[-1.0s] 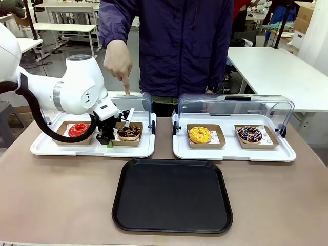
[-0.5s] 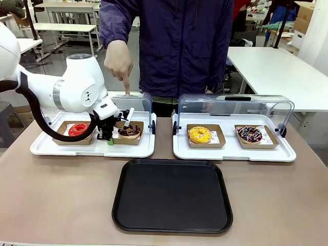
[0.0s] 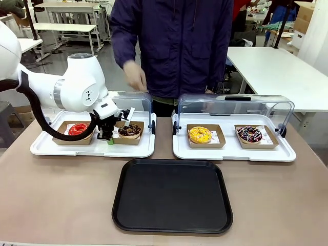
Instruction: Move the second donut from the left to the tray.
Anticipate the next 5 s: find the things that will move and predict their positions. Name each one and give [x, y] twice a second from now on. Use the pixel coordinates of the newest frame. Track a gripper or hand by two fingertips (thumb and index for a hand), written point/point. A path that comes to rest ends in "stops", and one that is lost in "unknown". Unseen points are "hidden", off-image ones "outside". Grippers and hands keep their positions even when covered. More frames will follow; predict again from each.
chocolate sprinkle donut in cardboard box: [128, 133] [127, 125] [128, 120] [132, 134] [146, 148] [161, 163] [176, 177] [176, 186] [174, 187] stops
human hand on the left: [145, 86]/[143, 93] [144, 92]/[141, 99] stops
robot's left gripper: [111, 143]/[111, 143] [111, 137]/[111, 137] [110, 131]/[110, 131] [111, 146]/[111, 146] [132, 166]/[132, 166] [156, 180]/[156, 179] [161, 194]/[161, 194] [156, 202]/[156, 202] [154, 214]/[157, 195] [153, 210]/[158, 185] [148, 198]/[156, 171]

